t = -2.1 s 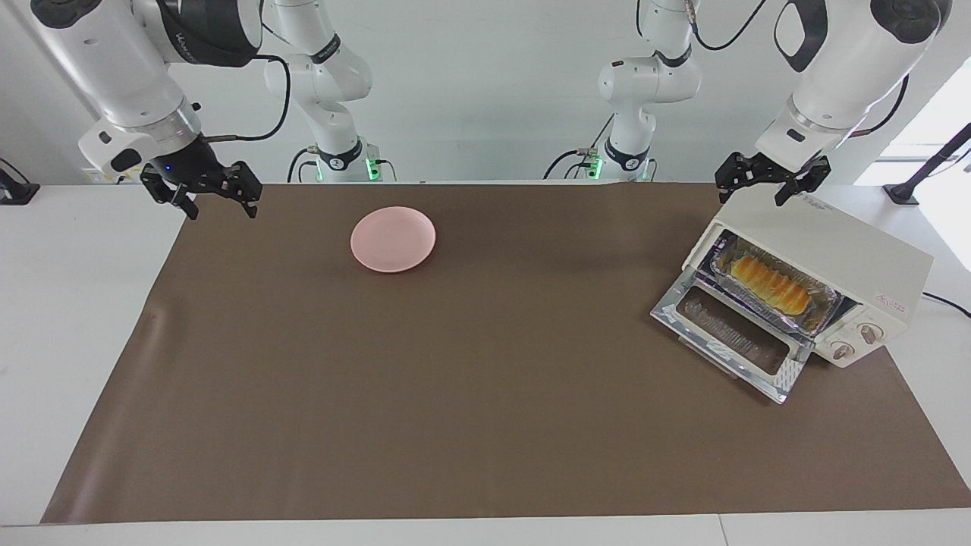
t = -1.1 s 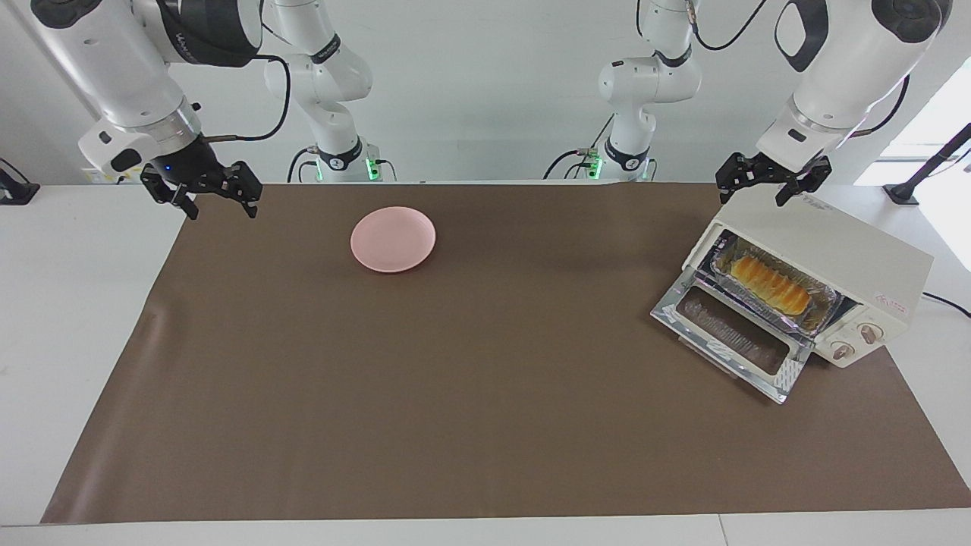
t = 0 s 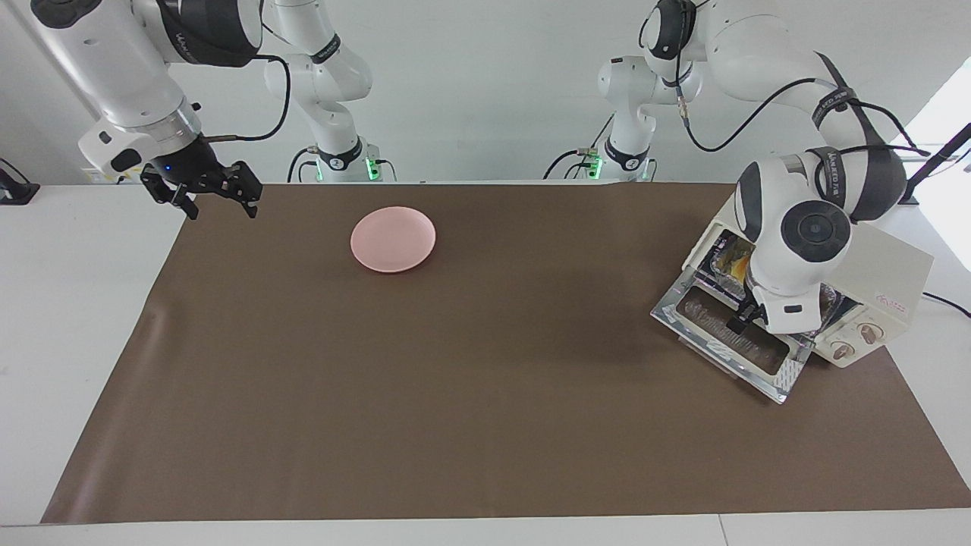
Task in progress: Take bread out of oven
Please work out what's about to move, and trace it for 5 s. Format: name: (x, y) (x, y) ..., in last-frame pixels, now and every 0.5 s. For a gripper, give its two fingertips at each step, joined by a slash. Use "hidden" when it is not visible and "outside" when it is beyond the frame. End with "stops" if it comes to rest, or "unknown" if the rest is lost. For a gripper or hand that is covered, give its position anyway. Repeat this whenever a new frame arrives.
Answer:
foil tray: (769, 285) (769, 285) (769, 286) (758, 296) (694, 330) (551, 301) (497, 308) (487, 309) stops
golden ridged bread: (769, 284) (769, 284) (769, 284) (758, 294) (691, 330) (547, 304) (497, 311) stops
robot's left gripper: (742, 323)/(772, 287) (727, 323)/(752, 288) (723, 324)/(745, 290) (732, 314)/(735, 310) (657, 330)/(657, 330) (503, 290)/(504, 290) (459, 298)/(460, 298) (452, 293)/(485, 291) (584, 274)/(629, 262) (703, 209)/(750, 203) (704, 173)/(751, 170)
robot's right gripper: (197, 214)/(251, 213) (197, 214)/(251, 213) (197, 214)/(251, 213) (197, 214)/(251, 213) (197, 214)/(251, 213) (197, 214)/(251, 213) (197, 214)/(251, 213) (198, 213)/(253, 212) (254, 223)/(308, 220) (361, 259)/(408, 255) (417, 281)/(458, 280)

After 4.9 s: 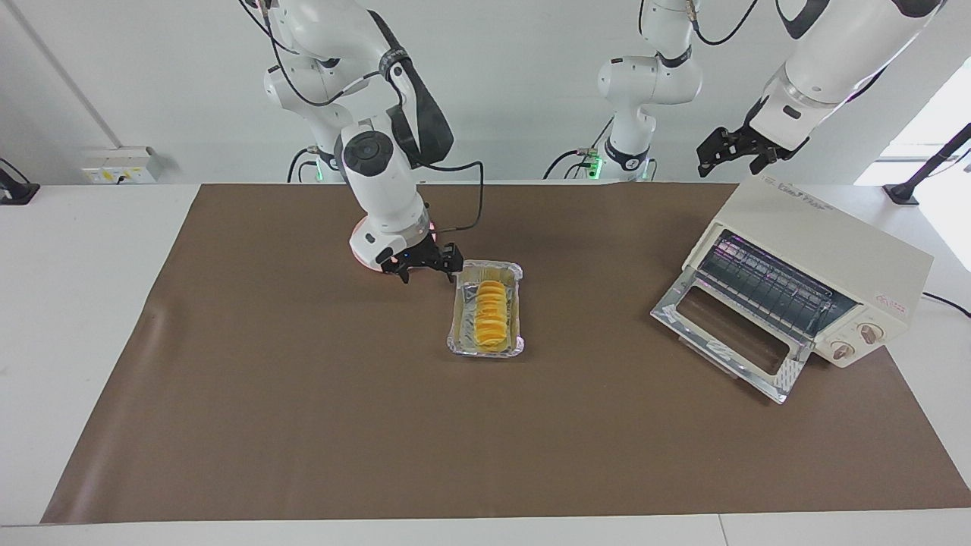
foil tray: (487, 309) (487, 309) (486, 310) (472, 313) (423, 324) (390, 326) stops
golden ridged bread: (492, 314) (492, 314) (490, 314) (478, 318) (431, 328) (399, 330) stops
robot's right gripper: (407, 280)/(449, 279) (436, 287)/(475, 290) (445, 290)/(470, 294) (457, 293)/(458, 293) (396, 303)/(397, 303) (371, 305)/(371, 305) (353, 304)/(376, 303) (369, 299)/(409, 296) (378, 306)/(416, 305) (385, 306)/(419, 306) (398, 308)/(404, 308)

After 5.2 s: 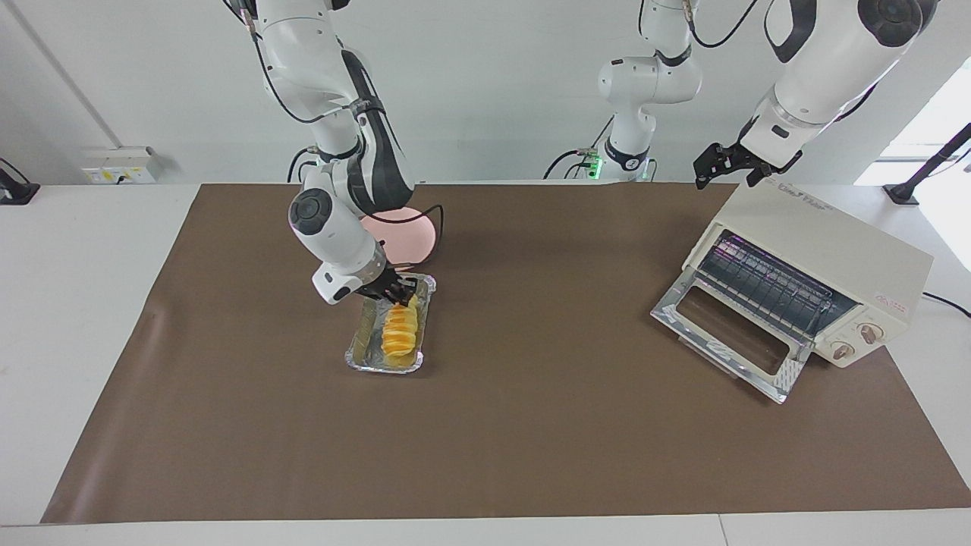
golden ridged bread: (399, 326) (389, 263) (393, 222) (390, 237) stops
robot's right gripper: (399, 302)/(405, 302) (387, 237)/(391, 237) (392, 197)/(396, 197) (390, 214)/(394, 214) (389, 220)/(403, 220) (362, 215)/(401, 215) (312, 196)/(360, 195) (260, 211)/(312, 206) (230, 213)/(285, 210) stops

